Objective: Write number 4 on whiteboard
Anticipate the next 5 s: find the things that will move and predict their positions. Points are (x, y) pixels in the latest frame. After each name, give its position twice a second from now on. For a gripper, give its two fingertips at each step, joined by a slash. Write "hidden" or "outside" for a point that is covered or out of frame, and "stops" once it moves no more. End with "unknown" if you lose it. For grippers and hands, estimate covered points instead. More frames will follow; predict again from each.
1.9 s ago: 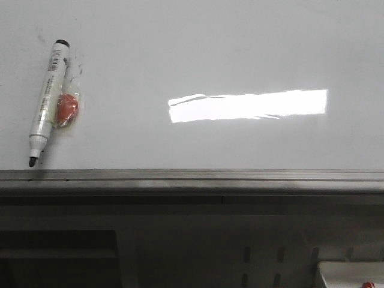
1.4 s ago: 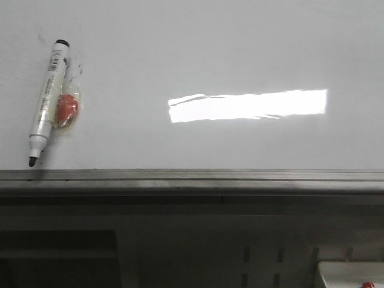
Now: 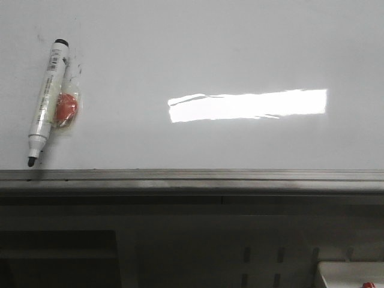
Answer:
white marker with red magnet: (51, 101) (51, 101) (51, 101) (51, 101) (54, 100) (77, 71) (107, 60) (116, 62) (114, 61) (140, 26) (164, 5)
left gripper: outside outside outside (71, 127)/(18, 117) (66, 138)/(27, 127) (72, 130)/(46, 109) (86, 129)/(62, 97) (92, 132)/(68, 96) (93, 132)/(67, 96) (42, 100)/(29, 70) (4, 76)/(0, 51)
right gripper: outside outside outside outside outside (382, 53)/(383, 66) (245, 24)/(290, 40) (104, 38)/(183, 46) (98, 47)/(152, 48) outside outside

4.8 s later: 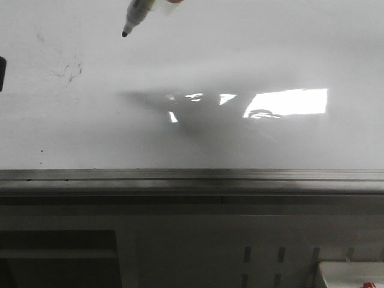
white marker with red magnet: (159, 0) (170, 12) (189, 49) (189, 35) (167, 12) (135, 27) (102, 42) (76, 45) (65, 36) (47, 73) (54, 115)
left gripper: (4, 76)/(0, 51) outside outside outside outside outside (74, 117)/(58, 81) (79, 107)/(48, 71) (73, 91)/(37, 66) (60, 120)/(18, 91) (67, 156)/(33, 112)
right gripper: outside (169, 0)/(191, 0) (187, 36)/(209, 35) outside outside outside (80, 20)/(125, 12) (63, 18)/(114, 10) (41, 8)/(126, 4) (11, 0)/(149, 0) outside

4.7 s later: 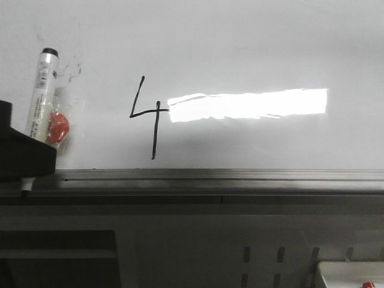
white marker with red magnet: (43, 118) (62, 113) stops
left gripper: (56, 161)/(11, 118) (74, 152)/(48, 108) (93, 123)/(49, 82) outside outside outside outside outside outside outside outside

